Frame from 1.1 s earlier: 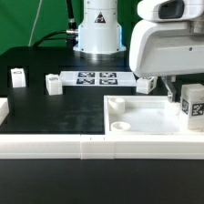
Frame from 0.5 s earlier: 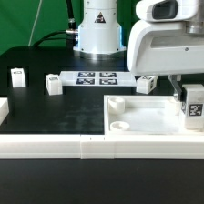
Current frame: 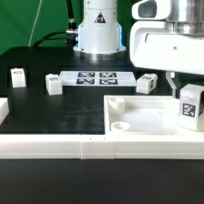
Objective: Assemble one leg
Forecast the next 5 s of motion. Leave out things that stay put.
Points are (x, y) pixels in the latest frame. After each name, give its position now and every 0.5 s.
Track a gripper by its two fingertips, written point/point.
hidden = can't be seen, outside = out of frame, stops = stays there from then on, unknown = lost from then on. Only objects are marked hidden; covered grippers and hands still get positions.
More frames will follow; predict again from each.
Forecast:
gripper: (184, 99)/(202, 102) (188, 98)/(200, 103) (190, 97)/(197, 104) (180, 93)/outside (177, 97)/outside (172, 101)/outside (184, 101)/(202, 102) (185, 101)/outside (184, 100)/(198, 105) (188, 98)/(194, 105) (186, 96)/(196, 109)

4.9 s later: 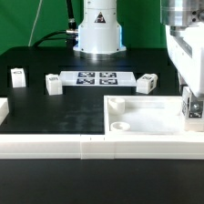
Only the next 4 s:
gripper: (188, 97)/(194, 107) (179, 94)/outside (173, 97)/outside (172, 101)/outside (179, 102)/outside (183, 101)/(202, 103) (186, 100)/(202, 105) (192, 99)/(198, 106) (195, 99)/(195, 106)

